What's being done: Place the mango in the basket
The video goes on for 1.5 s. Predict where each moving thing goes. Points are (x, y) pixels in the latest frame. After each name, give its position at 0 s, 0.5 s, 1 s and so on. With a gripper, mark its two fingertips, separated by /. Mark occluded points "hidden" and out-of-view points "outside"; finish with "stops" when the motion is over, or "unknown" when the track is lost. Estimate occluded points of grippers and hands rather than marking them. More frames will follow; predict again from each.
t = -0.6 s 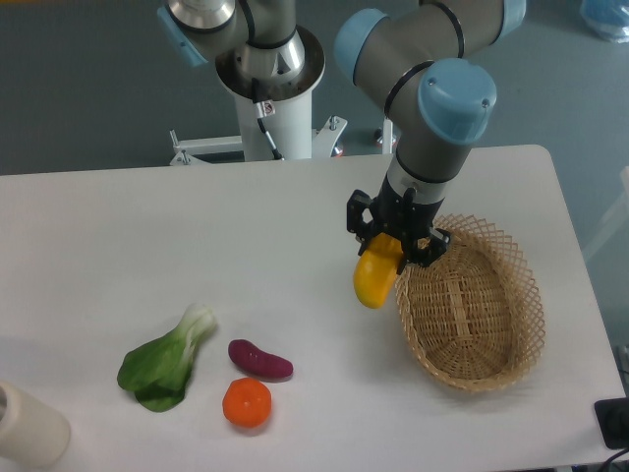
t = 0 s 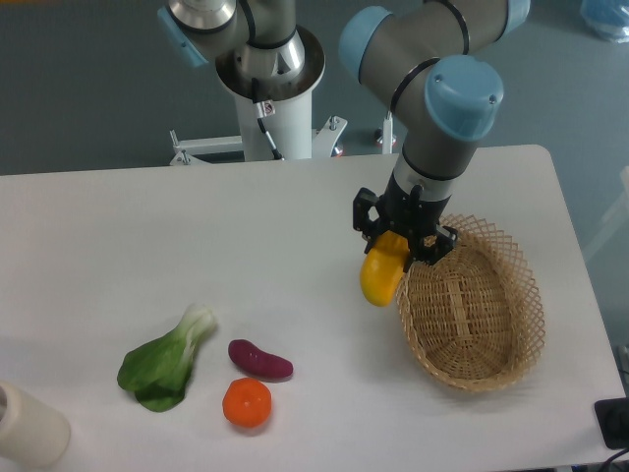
yellow mango: (383, 268) (406, 255) (444, 281) (445, 306)
black robot gripper: (369, 251)/(407, 266) (392, 237)/(429, 255) (432, 263)/(467, 280) (434, 286)/(466, 304)

